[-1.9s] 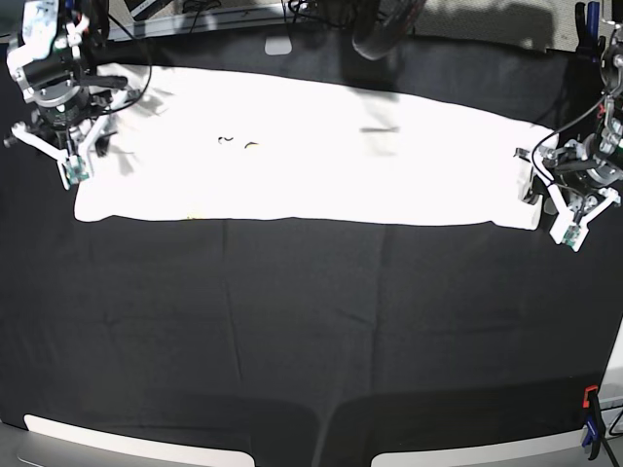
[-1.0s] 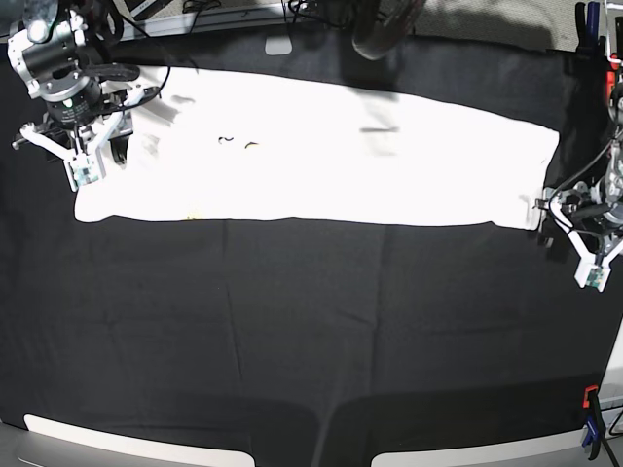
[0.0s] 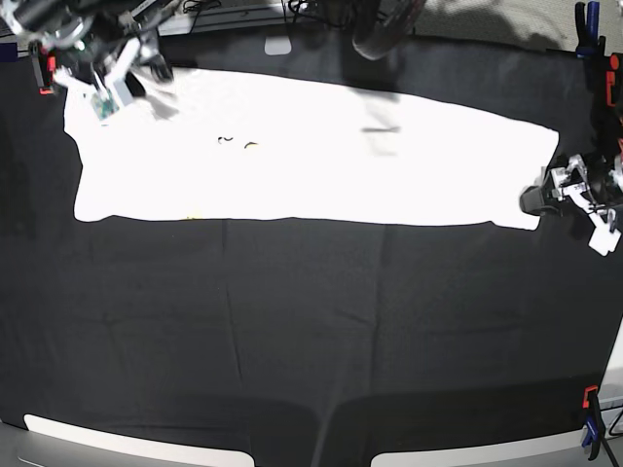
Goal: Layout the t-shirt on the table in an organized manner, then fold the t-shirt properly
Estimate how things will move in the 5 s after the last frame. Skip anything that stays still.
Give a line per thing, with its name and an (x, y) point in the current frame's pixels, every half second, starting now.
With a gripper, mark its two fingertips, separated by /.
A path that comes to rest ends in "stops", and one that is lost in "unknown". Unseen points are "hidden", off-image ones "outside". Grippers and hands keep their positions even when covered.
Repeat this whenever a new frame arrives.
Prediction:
white t-shirt: (294, 155) (294, 155) (294, 155) (295, 155) (298, 154) (336, 147) (317, 145) (301, 144) (290, 143) stops
robot's left gripper: (546, 200)/(524, 201) (567, 191)/(540, 188) (537, 158)/(517, 160) (502, 164)/(482, 165) (521, 149)/(521, 149) (565, 167)/(563, 167) (504, 189)/(503, 188) (415, 173)/(413, 173) (381, 160)/(379, 159) (354, 166)/(329, 148) (354, 166)/(329, 148)
robot's right gripper: (168, 81)/(145, 95) (166, 49)/(143, 61) (165, 50)/(143, 62) (166, 56)/(143, 69) (166, 56)/(143, 69) (166, 56)/(143, 69) (171, 57)/(149, 70) (171, 59)/(149, 72) (183, 70)/(160, 83) (168, 75)/(145, 88) (149, 134)/(126, 142)

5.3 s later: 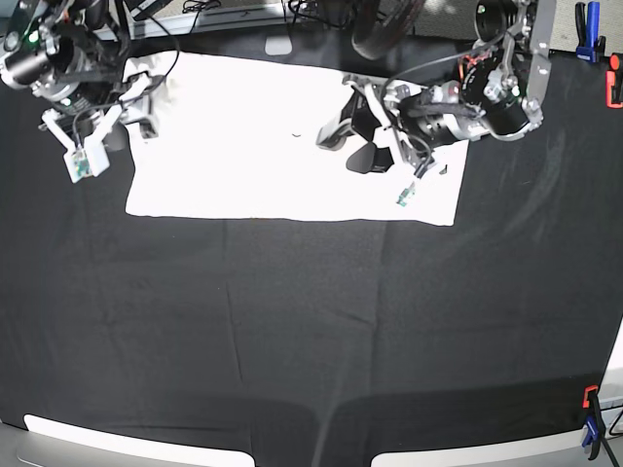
white t-shirt: (288, 143) (288, 143) (288, 143) (288, 143) (288, 143) (290, 142) (282, 150) (204, 180) (220, 183) (236, 186) (246, 184)
robot's left gripper: (354, 166)/(329, 147) (354, 165)/(329, 147) (354, 166)/(329, 147) (354, 166)/(329, 147) (354, 166)/(329, 147) (354, 166)/(329, 147) (354, 166)/(329, 147) (354, 165)/(329, 147) (354, 166)/(329, 148) (354, 166)/(329, 148) (391, 161)/(365, 143)
robot's right gripper: (158, 139)/(117, 154) (127, 148)/(82, 158) (118, 141)/(89, 137) (149, 152)/(127, 145) (196, 128)/(175, 126) (190, 116)/(185, 116) (178, 157)/(176, 157) (61, 216)/(59, 215) (136, 219)/(134, 219) (256, 212)/(253, 213) (299, 206)/(274, 219)

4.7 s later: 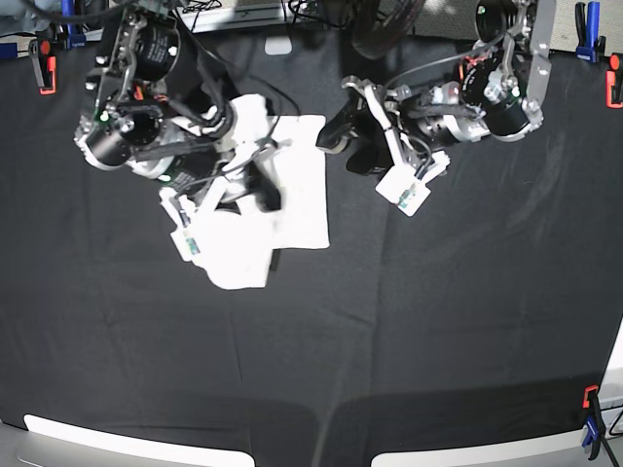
white t-shirt: (242, 187) (249, 181) (253, 178) (253, 181) (253, 189) (253, 197) (253, 203) stops
robot's left gripper: (354, 166)/(329, 148) (425, 173)/(397, 159) (349, 156)/(320, 133) (307, 102)/(284, 80) (332, 174)/(310, 156) (370, 239)/(347, 221) (371, 244)/(349, 226) (371, 278)/(347, 260) (422, 267)/(391, 254) (527, 100)/(497, 86) outside
robot's right gripper: (278, 204)/(267, 210) (300, 232)/(274, 247) (235, 306)/(208, 314) (244, 249)/(223, 254) (209, 238)/(188, 244) (189, 194)/(166, 202) (167, 167)/(144, 173) (162, 196)/(138, 202) (166, 150)/(140, 162) (175, 49)/(149, 65) outside

